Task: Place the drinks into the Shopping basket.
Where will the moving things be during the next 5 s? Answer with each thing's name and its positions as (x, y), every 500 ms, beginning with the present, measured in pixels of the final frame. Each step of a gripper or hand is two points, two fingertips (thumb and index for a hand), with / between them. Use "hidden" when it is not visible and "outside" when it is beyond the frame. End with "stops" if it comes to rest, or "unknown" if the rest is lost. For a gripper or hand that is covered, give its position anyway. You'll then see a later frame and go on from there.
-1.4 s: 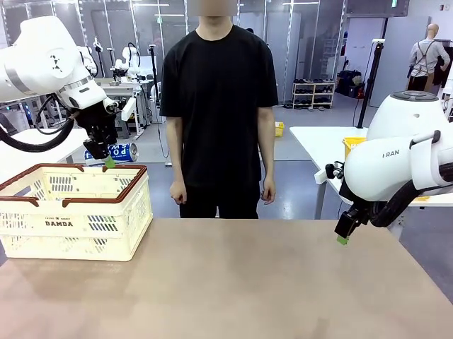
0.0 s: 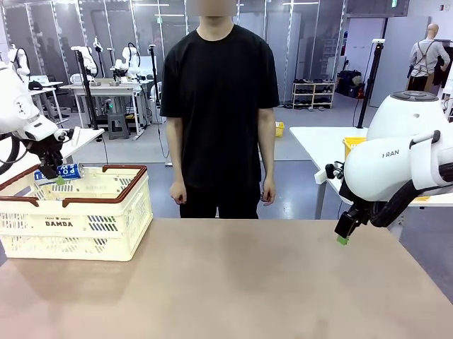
blue Pocari Sweat can: (59, 174) (63, 181) (65, 188) (66, 191) (65, 193) (65, 194) (67, 198) hidden hidden hidden hidden
robot's left gripper: (61, 183)/(64, 174) (65, 189)/(70, 179) (66, 198)/(71, 188) (65, 200)/(71, 190) (64, 202)/(70, 192) (64, 203)/(70, 193) (66, 207)/(72, 197) (67, 215)/(74, 206) (69, 223)/(77, 213) (69, 226)/(77, 216) (68, 226)/(77, 216)

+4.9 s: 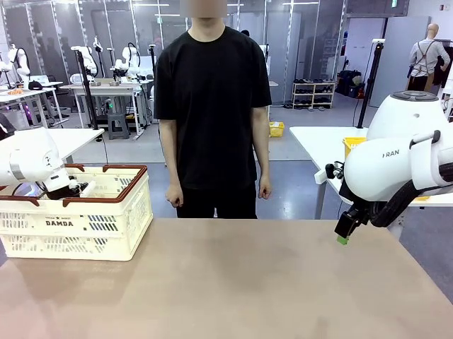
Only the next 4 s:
hand on the right: (259, 197)/(264, 198) (257, 192)/(259, 196) (252, 190)/(254, 195) (250, 191)/(252, 195) (248, 192)/(250, 196) (248, 192)/(250, 195) (248, 191)/(251, 194) (249, 192)/(251, 196) (250, 194)/(252, 198)
robot's left gripper: (69, 226)/(77, 216) (65, 229)/(78, 214) (62, 229)/(77, 213) (63, 229)/(77, 214) (61, 223)/(76, 208) (56, 204)/(72, 189) (48, 189)/(66, 173) (37, 186)/(58, 170) (38, 187)/(59, 170)

